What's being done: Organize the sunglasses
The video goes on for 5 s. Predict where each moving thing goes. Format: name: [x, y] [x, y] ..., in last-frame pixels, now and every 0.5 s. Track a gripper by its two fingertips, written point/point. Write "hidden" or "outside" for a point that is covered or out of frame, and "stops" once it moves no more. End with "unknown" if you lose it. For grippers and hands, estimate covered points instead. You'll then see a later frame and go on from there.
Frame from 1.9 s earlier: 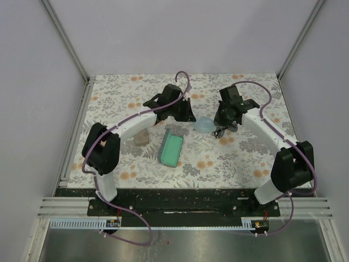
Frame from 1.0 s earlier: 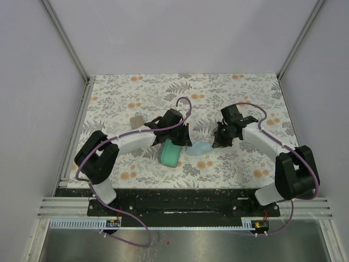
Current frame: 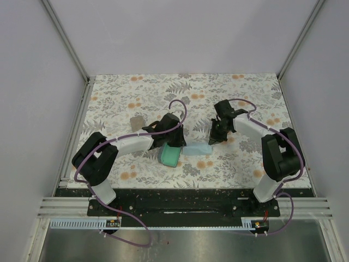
light blue cleaning cloth: [197, 149] [196, 147] [196, 147] [196, 147] [198, 149] [203, 151] [205, 150] [204, 148] [197, 146] [186, 146] [177, 147]
robot's left gripper: [185, 144]/[185, 144] [184, 143]/[185, 143] [181, 144]/[187, 145] [179, 141]/[185, 142] [181, 144]/[187, 146] [188, 154]/[193, 158] [191, 155]/[195, 159] [194, 155]/[194, 155] [189, 146]/[189, 146] [178, 150]/[178, 150] [171, 157]/[171, 157]
robot's right gripper: [210, 143]/[210, 143] [205, 139]/[211, 141] [209, 146]/[215, 148] [207, 152]/[210, 152] [210, 152]/[210, 152] [216, 154]/[216, 154] [216, 154]/[216, 154] [216, 153]/[216, 153] [208, 136]/[208, 136] [192, 133]/[192, 133] [182, 137]/[182, 137]

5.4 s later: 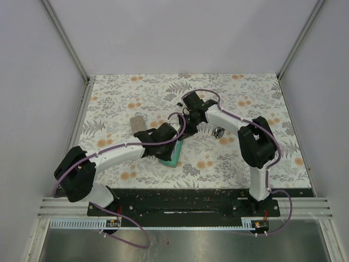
robot's left gripper: [170, 158]/[170, 158] [168, 159]/[168, 159] [170, 162]/[170, 162] [174, 162]/[174, 162] [173, 156]/[178, 157] [160, 137]/[172, 139] [146, 138]/[162, 136] stops
robot's right gripper: [179, 140]/[179, 140] [175, 140]/[175, 140] [177, 142]/[177, 142] [179, 141]/[179, 141] [178, 140]/[182, 139] [195, 124]/[202, 125] [231, 121]/[238, 129] [227, 120]/[233, 127] [224, 124]/[230, 132] [224, 124]/[227, 128] [221, 123]/[222, 123]

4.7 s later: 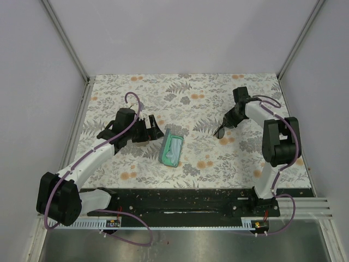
dark sunglasses: [223, 129] [220, 129] [219, 129] [219, 129] [218, 129] [212, 133] [207, 135] [202, 136] [197, 138] [193, 140] [188, 141]
robot's left gripper: [148, 137]/[163, 134] [148, 137]/[163, 135] [148, 137]/[163, 135] [148, 137]/[164, 135] [149, 137]/[164, 135] [149, 137]/[164, 135] [149, 137]/[164, 135] [148, 137]/[163, 135] [139, 136]/[154, 132] stops
robot's right gripper: [224, 124]/[225, 125] [218, 124]/[218, 125] [217, 113]/[225, 122] [217, 120]/[229, 129] [222, 124]/[227, 128] [211, 128]/[214, 130] [201, 132]/[209, 140] [190, 137]/[200, 138] [186, 139]/[194, 137] [186, 139]/[190, 137] [191, 135]/[191, 135]

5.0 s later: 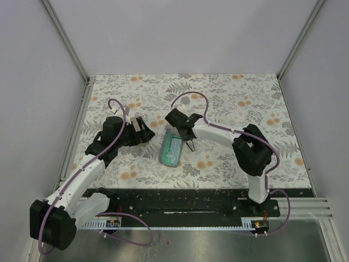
dark sunglasses: [188, 141] [192, 142] [192, 143] [190, 144] [191, 143] [192, 141] [185, 142] [176, 148] [174, 150] stops
robot's left gripper: [139, 137]/[154, 133] [140, 137]/[154, 134] [140, 138]/[154, 134] [140, 138]/[155, 134] [144, 142]/[158, 138] [154, 142]/[165, 138] [158, 141]/[165, 139] [159, 141]/[163, 139] [161, 143]/[164, 141] stops
robot's right gripper: [191, 135]/[191, 135] [199, 139]/[199, 139] [195, 140]/[201, 142] [189, 137]/[196, 138] [190, 144]/[195, 145] [193, 142]/[193, 142] [181, 140]/[181, 140] [170, 147]/[170, 147] [170, 148]/[170, 148] [171, 148]/[175, 150] [177, 147]/[177, 147]

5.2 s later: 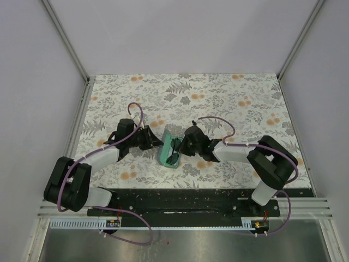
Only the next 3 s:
robot's left gripper: [161, 144]/[163, 143] [165, 146]/[166, 146] [165, 147]/[167, 147] [166, 147]/[167, 147] [175, 154]/[176, 153] [170, 149]/[175, 149] [142, 141]/[156, 144]
robot's right gripper: [177, 149]/[177, 149] [176, 152]/[176, 152] [180, 147]/[180, 147] [187, 155]/[187, 155] [180, 153]/[180, 153] [186, 150]/[196, 153] [216, 138]/[231, 140]

